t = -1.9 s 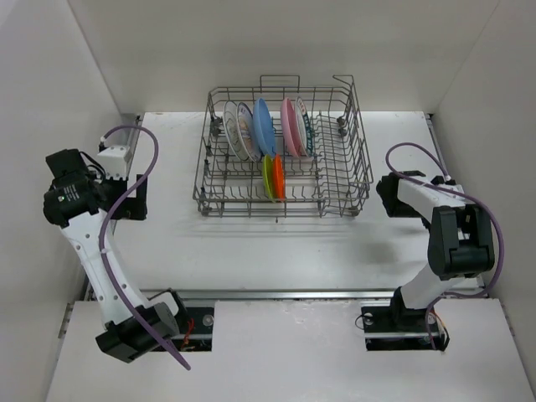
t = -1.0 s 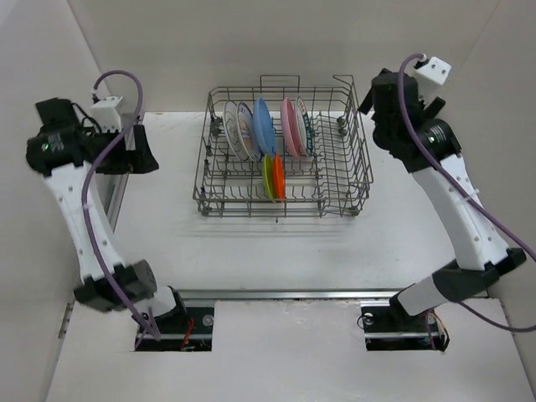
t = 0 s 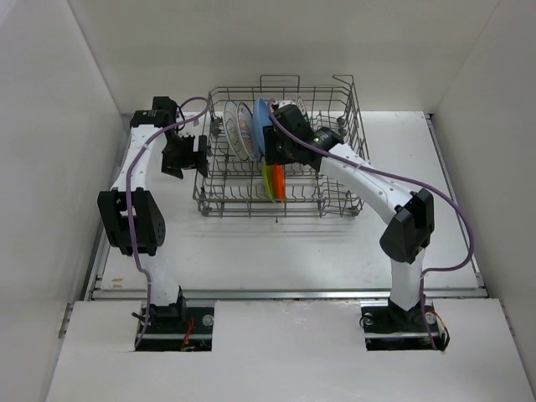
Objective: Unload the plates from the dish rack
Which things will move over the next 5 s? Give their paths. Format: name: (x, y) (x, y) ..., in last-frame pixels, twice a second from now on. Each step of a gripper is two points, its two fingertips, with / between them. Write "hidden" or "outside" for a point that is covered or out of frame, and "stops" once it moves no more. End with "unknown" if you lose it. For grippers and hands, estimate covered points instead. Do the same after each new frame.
small orange plate: (278, 178) (278, 178) (275, 167) (270, 202) (278, 260) (282, 270) stops
robot's left gripper: (184, 177)/(206, 176) (204, 183)/(205, 183) (205, 183)/(206, 183) (204, 183)/(206, 183) (197, 175)/(200, 175) (196, 176)/(200, 176) (198, 178)/(200, 177) (199, 181)/(202, 180) stops
robot's right gripper: (267, 158)/(279, 157) (269, 167)/(277, 166) (271, 160)/(272, 160) (264, 190)/(265, 190) (265, 277)/(266, 277) (254, 283)/(270, 267) (232, 202)/(255, 193) (244, 188)/(261, 186) (248, 171)/(263, 170) (261, 178)/(269, 178) (260, 154)/(275, 153)

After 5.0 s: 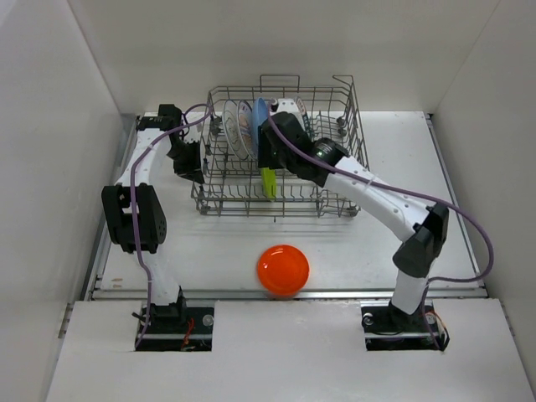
small lime green plate: (269, 178) (270, 178) (281, 127) hidden (284, 271) stops
white plate with thin dark rings: (234, 131) (234, 131) (234, 131) (234, 131) (234, 131) (234, 131) (234, 131) (234, 131) (234, 131) (233, 128) (218, 117)
robot's left gripper: (202, 182)/(203, 182) (202, 182)/(203, 182) (202, 182)/(203, 182) (199, 182)/(201, 181) (193, 178)/(196, 177) (191, 176)/(196, 175) (209, 129)/(223, 131) (216, 125)/(229, 127) (217, 125)/(230, 127) (223, 128)/(226, 128) (210, 105)/(213, 105)
robot's right gripper: (260, 156)/(274, 155) (263, 177)/(264, 177) (277, 127)/(279, 127) (264, 252)/(265, 250) (277, 284)/(287, 273) (261, 268)/(285, 253) (327, 159)/(352, 167) (325, 148)/(349, 155) (320, 146)/(344, 152) (324, 145)/(349, 151) (320, 150)/(345, 155)

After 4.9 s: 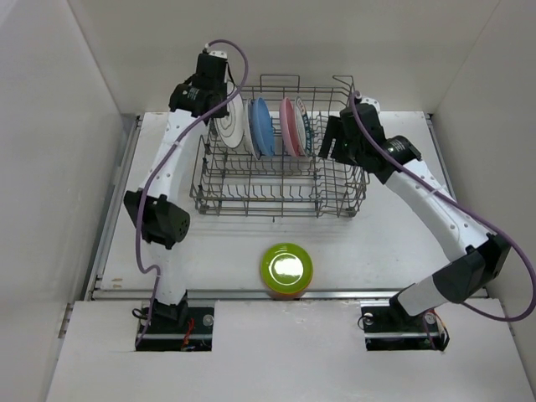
white plate with thin dark rings: (229, 115) (165, 130) (135, 169) (162, 233) (169, 240) stops
white plate with orange sunburst: (252, 129) (251, 127) (250, 126) (250, 126) hidden hidden (191, 99) (201, 145) (215, 174) (217, 177) (191, 175)
robot's left gripper: (215, 111)/(218, 111) (176, 95)/(179, 95) (112, 178)/(114, 177) (138, 229)/(140, 229) (135, 237)/(142, 235) (132, 237)/(142, 234) (123, 217)/(134, 213) (100, 181)/(132, 168) (133, 153)/(157, 145) (178, 161)/(200, 160) (190, 172)/(192, 171)
robot's right gripper: (322, 149)/(347, 154) (305, 149)/(331, 152) (245, 122)/(262, 121) (234, 133)/(246, 131) (239, 141)/(247, 140) (239, 136)/(240, 135) (215, 112)/(216, 111) (183, 220)/(183, 219) (228, 201)/(229, 200) (225, 204)/(225, 203) (222, 210)/(224, 203)

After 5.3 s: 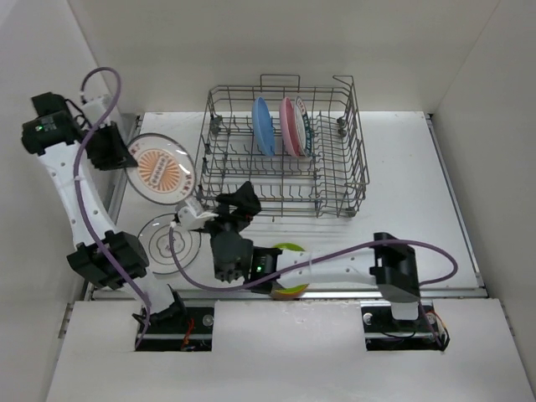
white plate with thin dark rings: (168, 244) (168, 244) (173, 243) (180, 243) (181, 243) hidden hidden hidden hidden hidden hidden
white plate with orange sunburst: (160, 168) (147, 212) (166, 235) (176, 244) (181, 243) stops
blue plate: (263, 126) (263, 126) (263, 126) (263, 126) hidden hidden (263, 118) (310, 79) (400, 83) (413, 164) (399, 187)
robot's left gripper: (136, 164)/(138, 163) (125, 205)/(127, 204) (143, 231)/(155, 228) (141, 235)/(164, 232) (140, 216)/(164, 212) (162, 173)/(189, 172) (191, 182)/(201, 181) (202, 180)/(203, 180) stops
robot's right gripper: (225, 199)/(246, 181) (242, 179)/(279, 167) (241, 184)/(276, 171) (242, 169)/(278, 157) (235, 114)/(263, 110) (251, 120)/(271, 120) (255, 131)/(258, 130) (263, 76)/(268, 75) (404, 86)/(409, 88) (389, 182)/(392, 182) (380, 159)/(401, 165)

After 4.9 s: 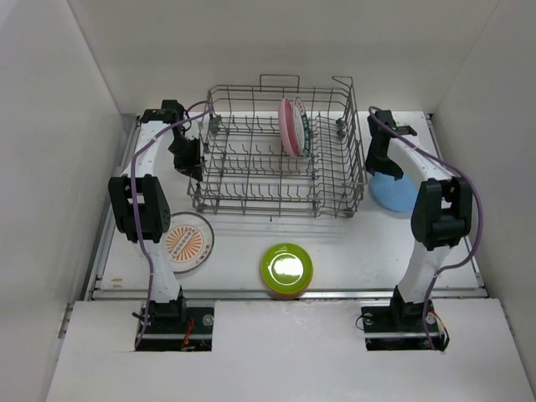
pink plate: (289, 127) (288, 127) (288, 127) hidden hidden hidden (298, 111) (341, 57) (421, 111) (436, 149) (420, 167)
white plate with teal lettered rim: (302, 127) (302, 127) (302, 127) (302, 127) (302, 127) (302, 127) (305, 128) (314, 133) stops
robot's right gripper: (377, 174)/(397, 179) (310, 104)/(333, 104) (268, 127)/(277, 126) (272, 122)/(281, 120) (275, 123)/(284, 122) (276, 127)/(288, 125) (273, 127)/(274, 127) (303, 65)/(305, 65) (385, 95)/(387, 95) (394, 156)/(395, 156) (376, 165)/(396, 170)

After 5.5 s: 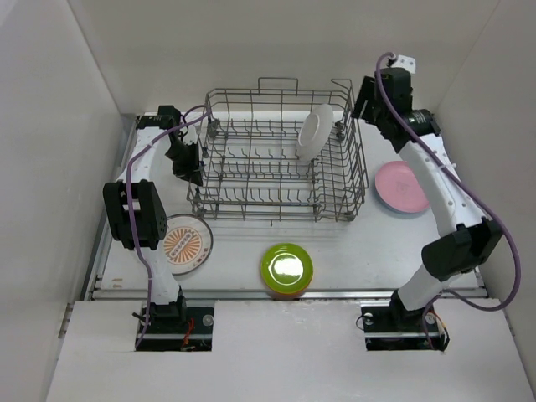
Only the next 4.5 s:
white plate with teal lettered rim: (315, 133) (315, 133) (307, 131) (295, 114) (274, 165) (248, 175) (239, 176) (183, 166) (146, 190) (150, 239)
robot's left gripper: (201, 184)/(202, 184) (201, 184)/(202, 184) (201, 185)/(203, 185) (182, 171)/(204, 166) (190, 149)/(213, 145) (199, 168)/(220, 164) (219, 173)/(220, 173) (176, 154)/(178, 154) (118, 196)/(121, 197) (136, 230)/(138, 231)
robot's right gripper: (361, 108)/(384, 114) (315, 130)/(339, 134) (302, 126)/(304, 126) (288, 117)/(290, 116) (267, 182)/(268, 180) (249, 189)/(249, 188) (237, 195)/(238, 194) (220, 193)/(235, 176) (253, 147)/(290, 137) (246, 155)/(278, 141)

